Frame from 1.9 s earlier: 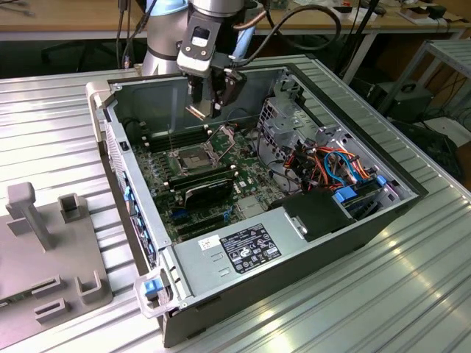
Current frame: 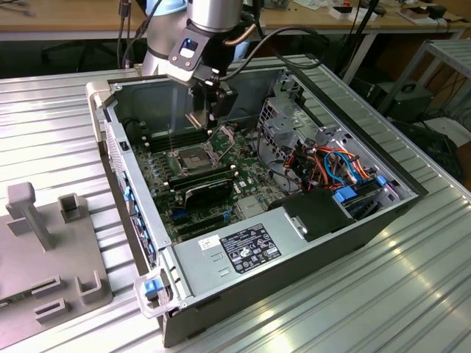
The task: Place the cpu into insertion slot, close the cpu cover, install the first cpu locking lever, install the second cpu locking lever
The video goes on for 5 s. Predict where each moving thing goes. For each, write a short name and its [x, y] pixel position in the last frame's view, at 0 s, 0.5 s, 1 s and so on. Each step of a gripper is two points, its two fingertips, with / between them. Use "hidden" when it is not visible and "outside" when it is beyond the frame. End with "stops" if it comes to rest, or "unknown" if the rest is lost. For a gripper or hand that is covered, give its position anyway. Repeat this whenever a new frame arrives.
square silver CPU: [198, 119] [197, 123] [197, 124] [197, 124] [197, 124] [197, 126] [197, 129] [197, 131] [197, 131] [197, 132] [196, 136]
gripper: [211, 126]/[199, 111] [209, 131]/[200, 115] [209, 132]/[200, 116] [209, 132]/[200, 116] [208, 132]/[200, 116] [208, 133]/[200, 118] [206, 137]/[200, 121] [206, 138]/[200, 123] [205, 139]/[200, 123] [206, 140]/[199, 124] [206, 142]/[198, 127]

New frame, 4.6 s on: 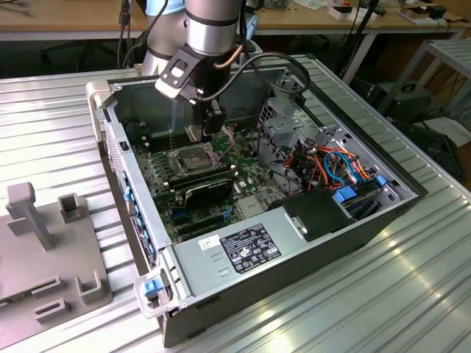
square silver CPU: [197, 132] [196, 136] [195, 140] [194, 144] [194, 148] [193, 151] [193, 153] stops
gripper: [206, 140]/[199, 125] [206, 143]/[198, 128] [205, 146]/[197, 131] [204, 150]/[195, 135] [202, 154]/[193, 140] [201, 158]/[193, 143] [201, 161]/[193, 146] stops

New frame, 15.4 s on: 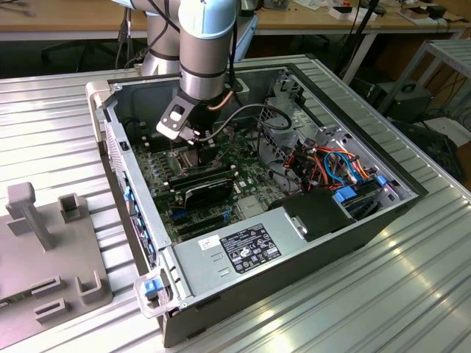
gripper: [202, 164]/[194, 149] [202, 164]/[194, 149] [202, 164]/[194, 149] [203, 164]/[195, 149] [203, 164]/[195, 149] [203, 164]/[194, 148] [204, 161]/[194, 145] [204, 158]/[195, 141] [202, 154]/[197, 145] [200, 151]/[198, 147] [197, 150]/[197, 150]

